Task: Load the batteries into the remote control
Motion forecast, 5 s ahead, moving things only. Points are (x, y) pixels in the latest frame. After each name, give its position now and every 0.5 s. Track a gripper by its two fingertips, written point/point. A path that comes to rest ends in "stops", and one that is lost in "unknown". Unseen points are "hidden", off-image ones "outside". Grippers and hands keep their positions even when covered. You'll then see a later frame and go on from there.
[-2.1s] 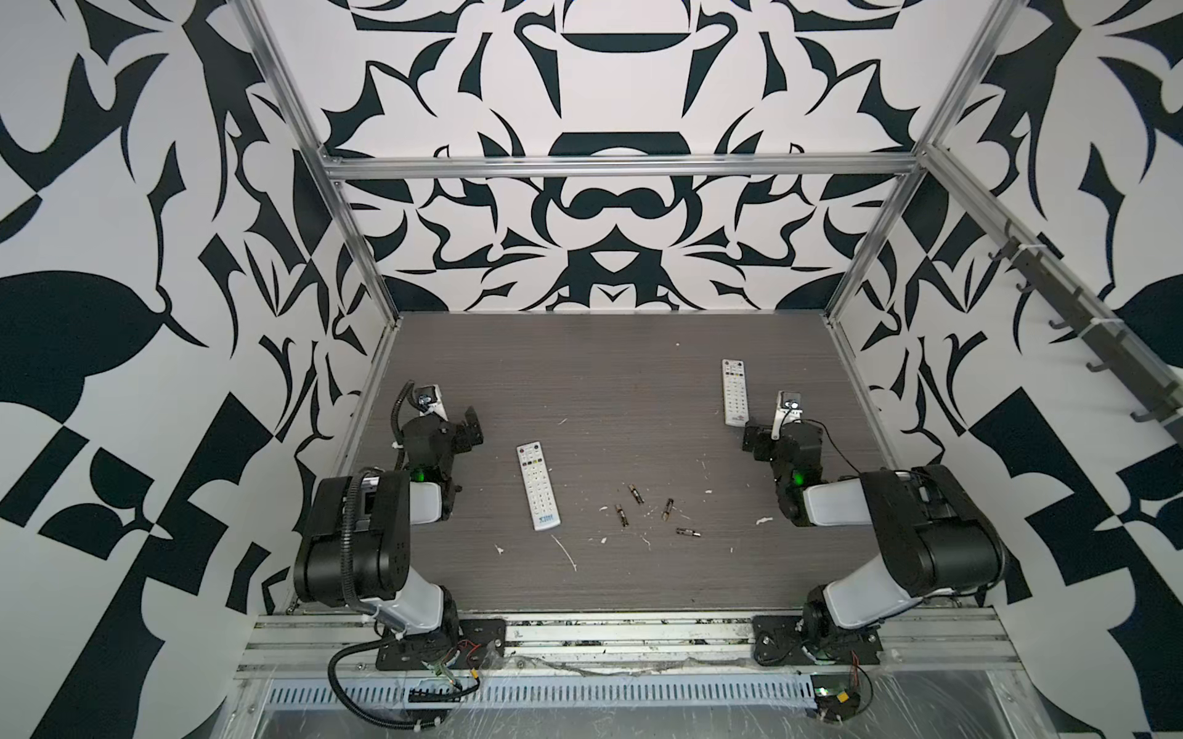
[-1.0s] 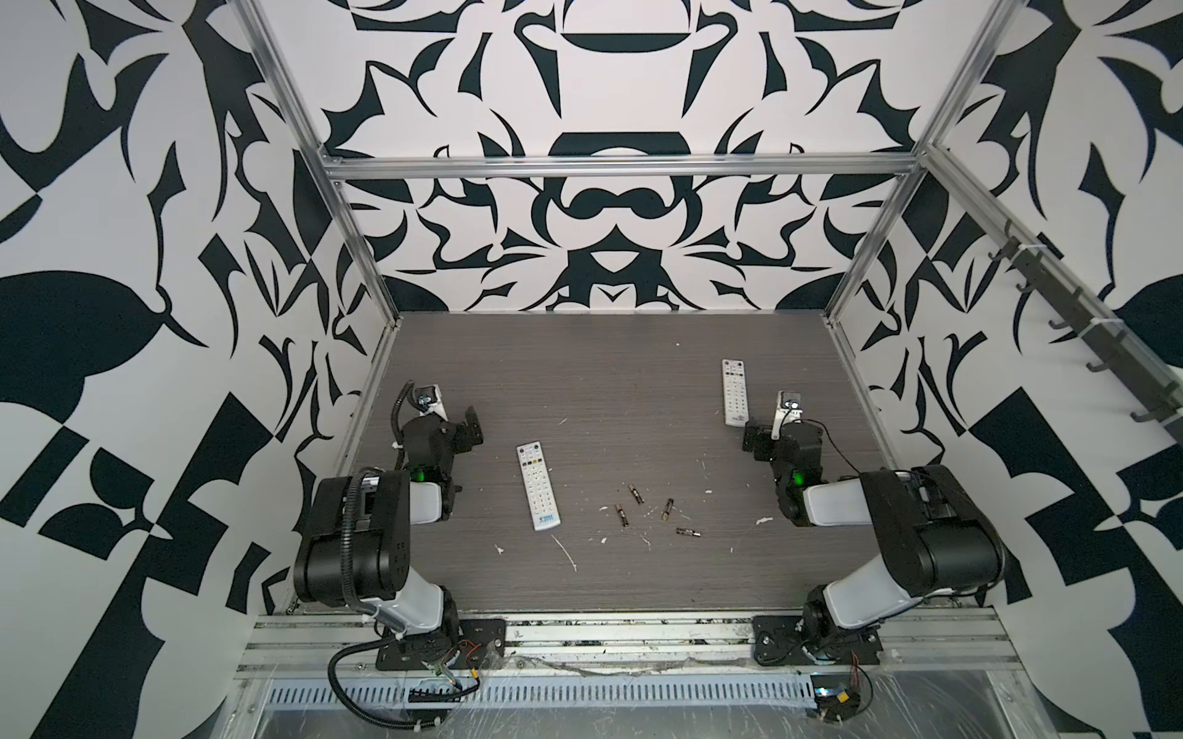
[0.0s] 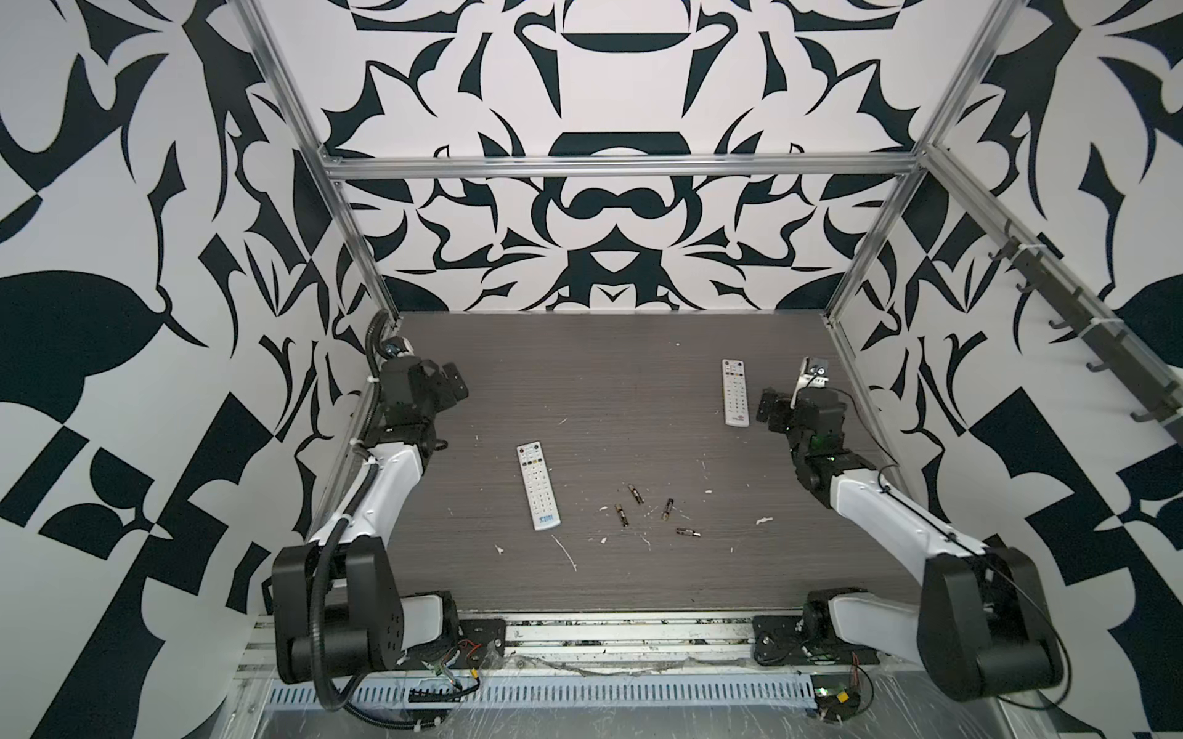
white remote control: (538, 486) (538, 486) (538, 486) (538, 486) (539, 486) (551, 463) (589, 372) (617, 344) (626, 340) (631, 341) (636, 344)
robot's left gripper: (406, 389)/(451, 369) (481, 441)/(524, 417) (503, 478)/(550, 458) (515, 479)/(555, 464) (522, 473)/(552, 464) (530, 461)/(551, 453) (581, 344)/(600, 336) (612, 321)/(624, 313) (623, 316)/(633, 308) (628, 320)/(637, 312) (626, 322)/(643, 307)
robot's right gripper: (771, 390)/(821, 400) (726, 406)/(778, 410) (677, 437)/(723, 432) (664, 443)/(703, 433) (655, 435)/(693, 427) (650, 423)/(684, 419) (647, 402)/(663, 402) (642, 377)/(643, 374) (621, 388)/(621, 386) (622, 382)/(620, 379) (625, 377)/(626, 376)

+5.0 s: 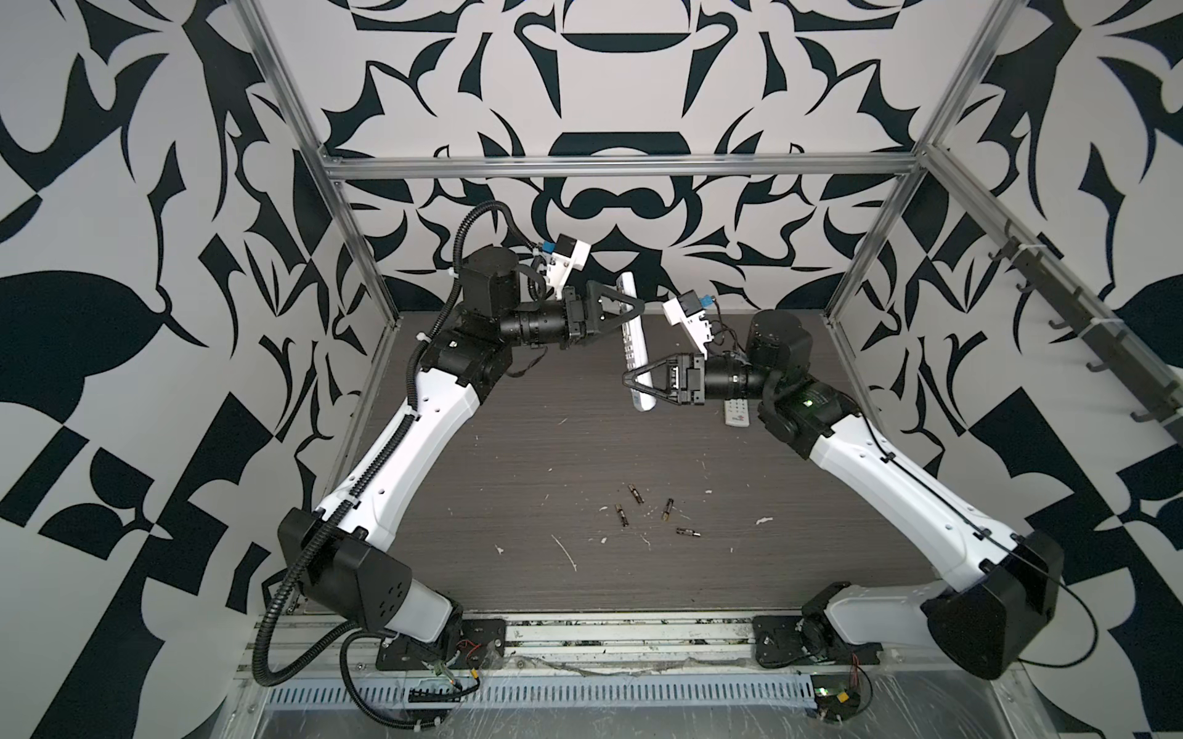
white remote control: (636, 344) (654, 345) (673, 346) (691, 347) (685, 352) (680, 356) (667, 368) (653, 383) stops
robot's left gripper: (626, 322)/(643, 307) (636, 335)/(674, 321) (659, 325)/(695, 313) (672, 320)/(701, 311) (692, 324)/(703, 321) (687, 327)/(696, 325) (663, 345)/(671, 344) (667, 361)/(674, 360) stops
robot's right gripper: (625, 377)/(626, 376) (674, 372)/(694, 364) (680, 376)/(702, 368) (675, 384)/(697, 375) (674, 384)/(695, 376) (665, 400)/(697, 378) (693, 430)/(718, 394) (680, 452)/(693, 403) (662, 452)/(669, 404) (650, 444)/(656, 399) (643, 440)/(649, 395)

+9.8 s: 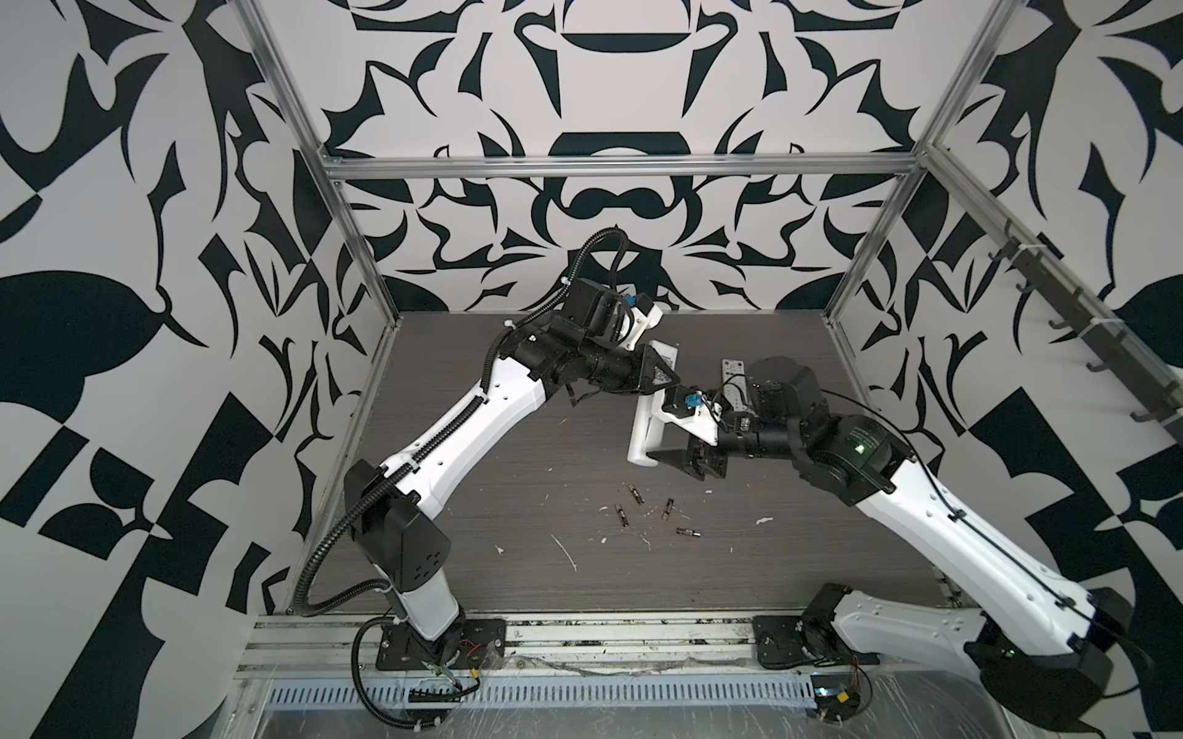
white remote control: (653, 405) (651, 403) (651, 403) (634, 397) (625, 388) (631, 390) stops
robot's left gripper: (670, 382)/(678, 382) (671, 378)/(679, 377) (665, 381)/(673, 380) (639, 373)/(647, 371) (627, 362)/(636, 360) (634, 366)/(643, 364) stops
robot's right gripper: (647, 455)/(655, 412) (643, 453)/(654, 407) (644, 440)/(660, 394) (673, 388)/(707, 365) (650, 410)/(681, 401) (636, 403)/(663, 396) (634, 406)/(655, 401) (633, 405)/(649, 401) (638, 404)/(646, 402) (639, 403)/(646, 401) (646, 397)/(653, 395)

